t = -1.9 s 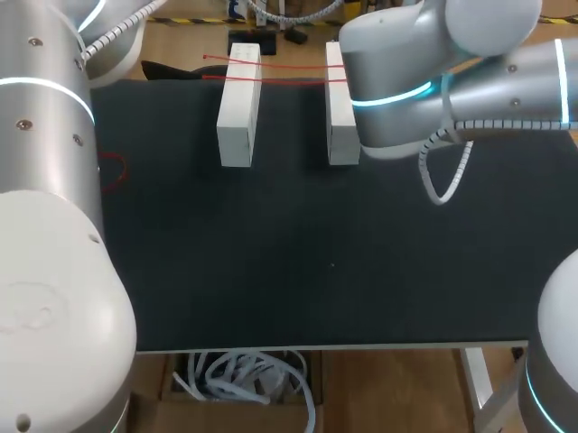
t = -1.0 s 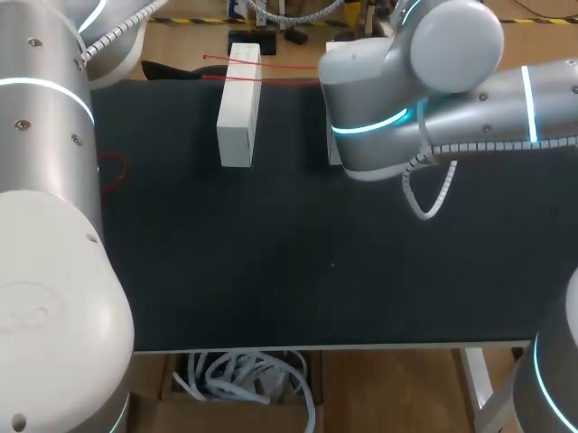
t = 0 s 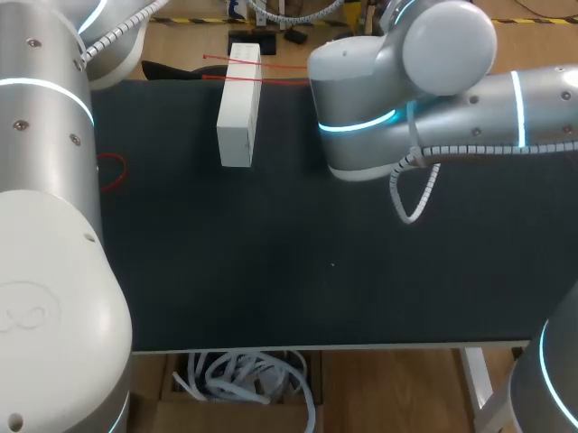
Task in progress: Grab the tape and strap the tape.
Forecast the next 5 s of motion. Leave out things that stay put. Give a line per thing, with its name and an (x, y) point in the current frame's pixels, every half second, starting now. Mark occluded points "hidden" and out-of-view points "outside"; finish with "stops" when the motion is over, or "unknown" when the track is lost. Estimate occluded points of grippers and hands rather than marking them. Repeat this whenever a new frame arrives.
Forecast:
robot's right gripper: (425, 22) (426, 20) (421, 19) (408, 20) (400, 19) (395, 19) (395, 18) (390, 17) (390, 18) (401, 16) (391, 14)

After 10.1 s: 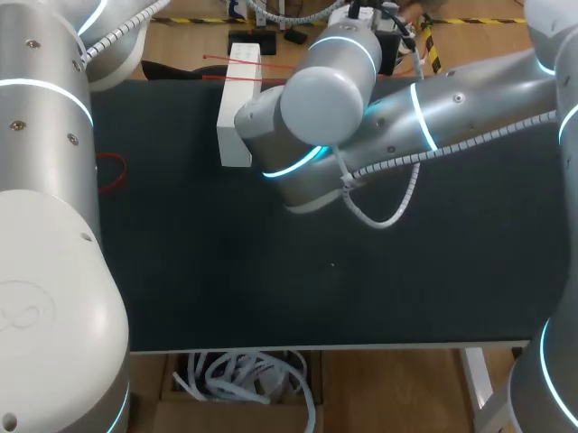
robot's right gripper: (393, 17) (390, 18) (390, 18) (388, 17) (384, 18) (382, 20) (379, 18) (376, 18) (372, 18) stops

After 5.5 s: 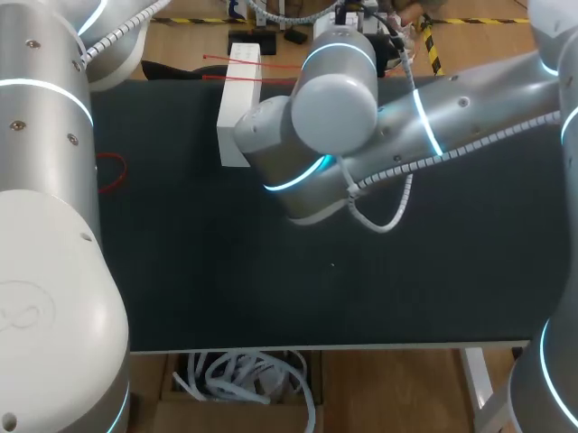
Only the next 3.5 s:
red zip tie: (386, 41) (386, 41) (385, 41) (385, 41) (380, 41) (374, 41) (253, 59) (157, 73)
robot's left gripper: (352, 14) (352, 14) (352, 14) (352, 14) (352, 14) (333, 13) (224, 16) (125, 31)
robot's right gripper: (370, 21) (376, 28) (396, 46) (452, 34) (463, 22) stops

